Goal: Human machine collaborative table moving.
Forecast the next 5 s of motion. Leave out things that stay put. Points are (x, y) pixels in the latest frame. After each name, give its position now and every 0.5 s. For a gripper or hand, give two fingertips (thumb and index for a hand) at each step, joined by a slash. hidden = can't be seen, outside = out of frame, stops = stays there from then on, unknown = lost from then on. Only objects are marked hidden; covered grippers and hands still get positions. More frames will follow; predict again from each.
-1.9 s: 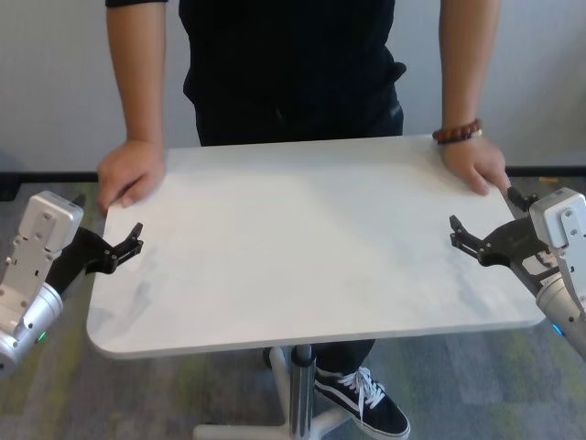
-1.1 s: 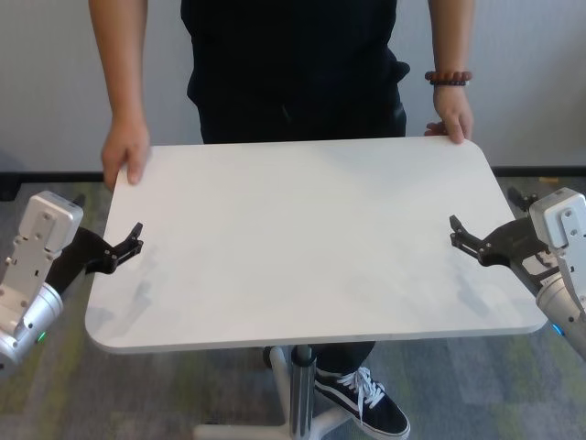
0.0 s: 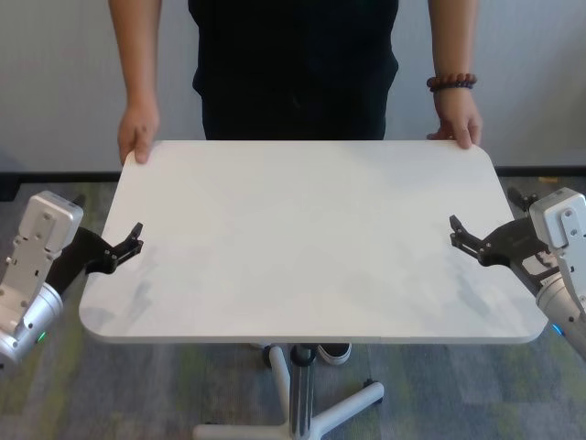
left gripper: (82, 196)/(140, 225) (82, 195)/(139, 224) (74, 206)/(139, 233) (45, 237)/(110, 277) (38, 287)/(92, 334) (68, 310)/(108, 358) (113, 317)/(139, 362) (112, 320)/(132, 365) (64, 290)/(101, 340) (92, 311)/(127, 355) (102, 309)/(136, 350)
right gripper: (511, 189)/(452, 217) (511, 189)/(452, 217) (483, 203)/(426, 236) (472, 236)/(421, 284) (467, 284)/(429, 340) (470, 297)/(435, 352) (471, 295)/(438, 349) (466, 302)/(437, 354) (467, 298)/(435, 348) stops
hand on the left: (141, 160)/(125, 165) (149, 156)/(125, 158) (159, 142)/(132, 148) (152, 144)/(131, 153) (147, 159)/(129, 162) (145, 164)/(126, 167) (144, 165)/(125, 170) (144, 165)/(125, 170) stops
hand on the right: (466, 147)/(478, 145) (468, 147)/(471, 148) (468, 147)/(470, 149) (474, 156)/(489, 157) (476, 158)/(491, 156) (474, 157)/(489, 155) (473, 155)/(487, 153) (472, 154)/(486, 151) (472, 153)/(485, 151) (469, 152)/(483, 150) (469, 152)/(480, 148)

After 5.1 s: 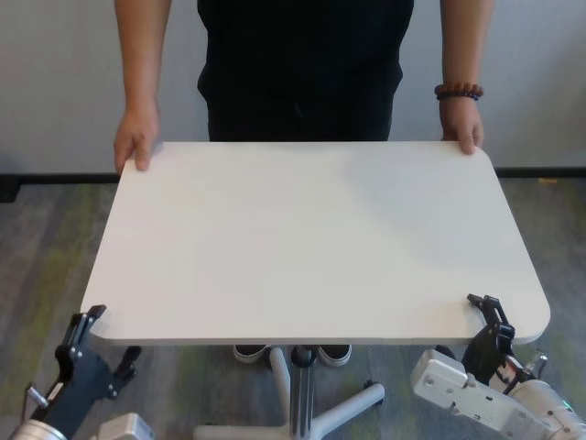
left gripper: (103, 308)/(137, 348) (113, 296)/(142, 341) (123, 289)/(146, 339) stops
right gripper: (470, 297)/(438, 346) (470, 297)/(438, 346) (471, 296)/(439, 346) (472, 295)/(439, 345) (472, 287)/(442, 340) (472, 279)/(445, 335) (472, 278)/(445, 334) (470, 281)/(444, 336) (470, 285)/(444, 337) stops
hand on the left: (142, 168)/(121, 173) (142, 168)/(121, 173) (143, 166)/(122, 172) (143, 165)/(124, 170) (142, 165)/(124, 166) (140, 165)/(124, 162) (141, 165)/(123, 163) (143, 165)/(121, 168) (142, 170)/(119, 175) (138, 180)/(115, 182) (135, 187)/(114, 187)
hand on the right: (469, 152)/(480, 148) (468, 152)/(482, 150) (470, 152)/(480, 148) (473, 154)/(477, 151) (482, 166)/(489, 165) (492, 178)/(500, 178) (496, 184)/(505, 186) (498, 186)/(507, 190) (498, 187)/(507, 190) (498, 188)/(507, 189) (502, 192)/(511, 192)

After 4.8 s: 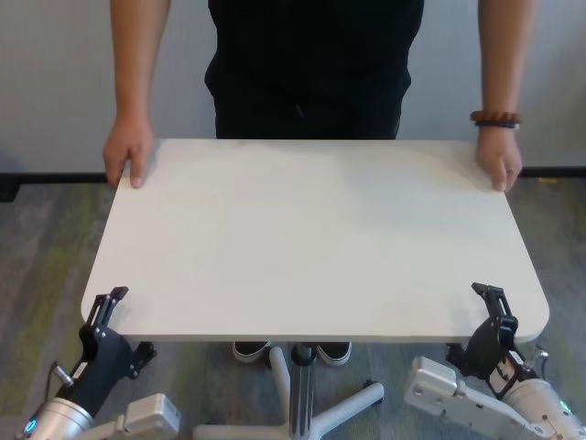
white rolling table: (312, 255) (313, 256) (313, 256) (313, 255) (313, 255) (313, 254) (313, 254) (313, 253) (313, 253) (314, 250) (321, 239)
left gripper: (124, 290)/(147, 337) (124, 290)/(147, 337) (124, 290)/(147, 337) (126, 291)/(147, 335) (132, 297)/(146, 327) (134, 299)/(145, 323) (135, 301)/(144, 320) (135, 300)/(144, 319) (135, 300)/(144, 319) (137, 296)/(145, 315) (144, 280)/(152, 299)
right gripper: (475, 285)/(447, 337) (474, 287)/(446, 339) (473, 288)/(447, 339) (472, 289)/(447, 337) (469, 293)/(450, 329) (466, 297)/(452, 325) (463, 302)/(454, 322) (464, 301)/(454, 321) (464, 300)/(454, 320) (465, 297)/(456, 318) (471, 286)/(462, 306)
hand on the left: (136, 185)/(114, 185) (133, 191)/(113, 190) (132, 193)/(113, 191) (132, 193)/(114, 192) (133, 193)/(114, 192) (132, 194)/(114, 192) (131, 194)/(114, 192) (131, 194)/(114, 191) (131, 193)/(114, 190) (131, 189)/(115, 187) (137, 175)/(120, 173)
hand on the right: (500, 189)/(509, 190) (506, 197)/(514, 195) (507, 199)/(516, 196) (504, 198)/(513, 198) (503, 198)/(511, 197) (503, 197)/(511, 196) (504, 196)/(512, 194) (504, 195)/(512, 193) (504, 193)/(512, 191) (506, 191)/(515, 189) (512, 181)/(521, 178)

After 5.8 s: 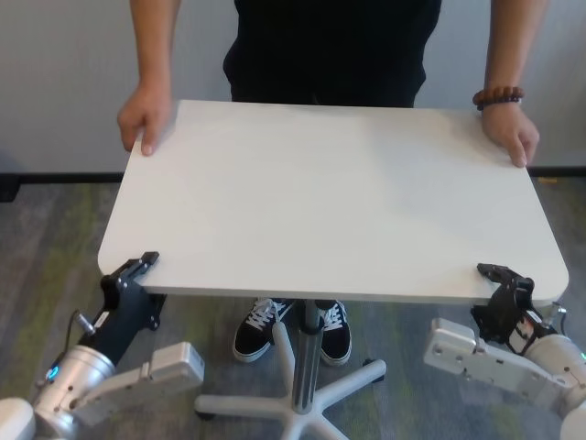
white rolling table: (331, 223) (333, 212) (334, 203) (336, 198) (336, 196) (337, 195) (335, 197) (333, 198) stops
left gripper: (155, 255)/(164, 274) (159, 240)/(168, 260) (167, 227)/(176, 247) (172, 219)/(181, 239) (177, 217)/(186, 237) (183, 216)/(191, 237) (189, 218)/(197, 238) (192, 219)/(200, 239) stops
right gripper: (481, 267)/(472, 288) (478, 253)/(469, 273) (478, 240)/(470, 261) (477, 239)/(470, 259) (475, 236)/(468, 256) (473, 233)/(466, 254) (470, 233)/(463, 254) (468, 235)/(461, 255) stops
hand on the left: (146, 153)/(129, 150) (150, 142)/(133, 138) (157, 132)/(138, 128) (160, 124)/(143, 121) (163, 123)/(146, 120) (166, 124)/(149, 121) (167, 125)/(149, 123) stops
hand on the right: (520, 165)/(530, 162) (518, 154)/(528, 152) (516, 141)/(526, 142) (515, 140)/(526, 141) (512, 139)/(523, 141) (508, 139)/(519, 141) (505, 140)/(515, 141) (501, 143)/(511, 144) (498, 146)/(508, 146) stops

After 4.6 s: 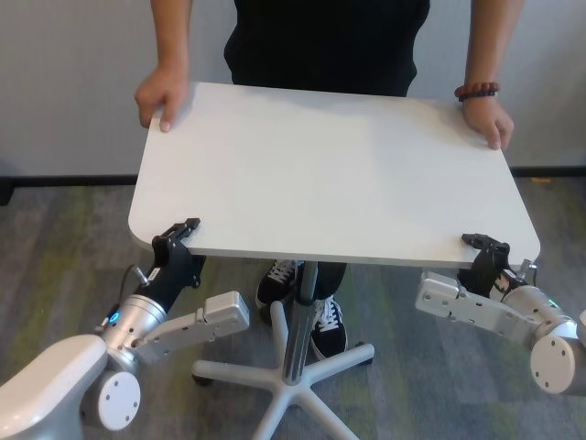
left gripper: (196, 221)/(203, 241) (196, 221)/(204, 241) (197, 220)/(204, 240) (195, 217)/(205, 242) (193, 212)/(207, 246) (189, 203)/(210, 250) (188, 203)/(214, 248) (182, 206)/(214, 248) (171, 212)/(212, 252) (167, 216)/(216, 253) (163, 211)/(215, 245)
right gripper: (464, 236)/(457, 257) (465, 237)/(458, 257) (466, 237)/(458, 257) (466, 237)/(456, 262) (467, 236)/(451, 269) (469, 235)/(448, 281) (467, 237)/(445, 286) (466, 240)/(440, 291) (461, 245)/(425, 294) (451, 247)/(410, 293) (449, 241)/(406, 286)
hand on the left: (165, 129)/(146, 126) (165, 129)/(147, 126) (166, 129)/(147, 126) (166, 128)/(148, 126) (168, 127)/(149, 126) (169, 127)/(151, 126) (170, 126)/(152, 124) (170, 124)/(152, 122) (169, 130)/(151, 128) (167, 140)/(148, 138) (167, 142)/(149, 140)
hand on the right: (495, 148)/(505, 148) (496, 148)/(506, 148) (496, 148)/(506, 148) (500, 149)/(508, 147) (507, 149)/(511, 144) (516, 146)/(517, 140) (516, 143)/(518, 137) (516, 138)/(519, 133) (514, 137)/(517, 130) (508, 140)/(511, 134) (510, 145)/(512, 139)

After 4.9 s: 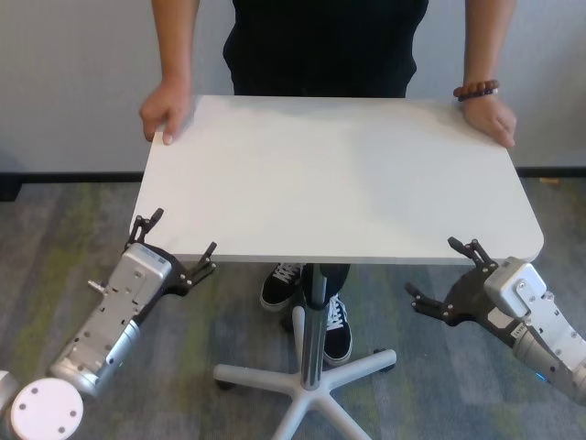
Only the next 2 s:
left gripper: (162, 210)/(215, 244) (164, 213)/(217, 248) (165, 213)/(217, 249) (161, 205)/(217, 243) (154, 196)/(216, 236)
right gripper: (450, 240)/(407, 286) (448, 242)/(406, 288) (448, 243)/(406, 289) (440, 234)/(395, 283) (425, 221)/(377, 275)
hand on the left: (168, 142)/(149, 140) (166, 142)/(148, 140) (167, 139)/(148, 140) (171, 133)/(149, 137) (174, 129)/(149, 135)
hand on the right: (510, 145)/(513, 138) (508, 146)/(511, 140) (503, 144)/(510, 141) (479, 136)/(508, 141) (453, 127)/(507, 137)

